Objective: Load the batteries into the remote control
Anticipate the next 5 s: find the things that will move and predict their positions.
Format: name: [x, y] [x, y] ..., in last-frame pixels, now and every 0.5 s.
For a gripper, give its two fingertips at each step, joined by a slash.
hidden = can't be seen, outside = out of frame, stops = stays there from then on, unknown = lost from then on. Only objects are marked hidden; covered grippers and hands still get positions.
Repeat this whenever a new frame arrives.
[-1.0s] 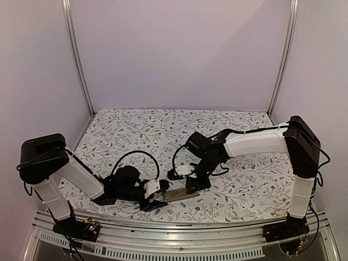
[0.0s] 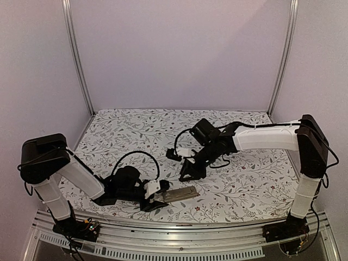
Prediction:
white remote control: [180, 194] [180, 194] [180, 194] [180, 194] [180, 194] [180, 194] [180, 194] [177, 192] [174, 157] [169, 132] [171, 130]
robot's left gripper: [165, 191]/[167, 205] [166, 191]/[168, 205] [166, 191]/[168, 205] [166, 191]/[168, 205] [165, 189]/[169, 209] [153, 172]/[161, 195] [141, 164]/[150, 188] [141, 165]/[149, 190] [145, 162]/[152, 189] [165, 133]/[167, 160] [177, 124]/[176, 148]
robot's right gripper: [181, 180]/[182, 175] [186, 188]/[186, 188] [185, 186]/[185, 186] [186, 193]/[186, 193] [179, 186]/[183, 166] [174, 200]/[174, 179] [169, 206]/[168, 190] [167, 198]/[167, 188] [162, 158]/[164, 148] [159, 125]/[161, 113] [160, 130]/[160, 116]

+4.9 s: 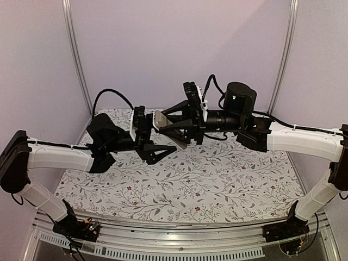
white remote control: [170, 130] [173, 133] [173, 138] [168, 144] [147, 157] [138, 163] stops
robot's left gripper: [177, 124]/[176, 148] [181, 130]/[181, 145] [182, 131]/[183, 145] [170, 145]/[175, 155] [140, 160]/[149, 164] [134, 167]/[143, 167] [134, 168]/[144, 167] [132, 168]/[150, 164] [108, 126]/[125, 121] [74, 147]/[91, 142] [75, 144]/[93, 144]
robot's right gripper: [160, 129]/[160, 116] [163, 133]/[162, 120] [164, 139]/[165, 114] [185, 110]/[197, 89] [200, 113]/[221, 107] [199, 114]/[220, 109] [196, 115]/[217, 110] [195, 116]/[216, 110] [247, 117]/[264, 120] [270, 132]/[286, 137] [278, 133]/[294, 143]

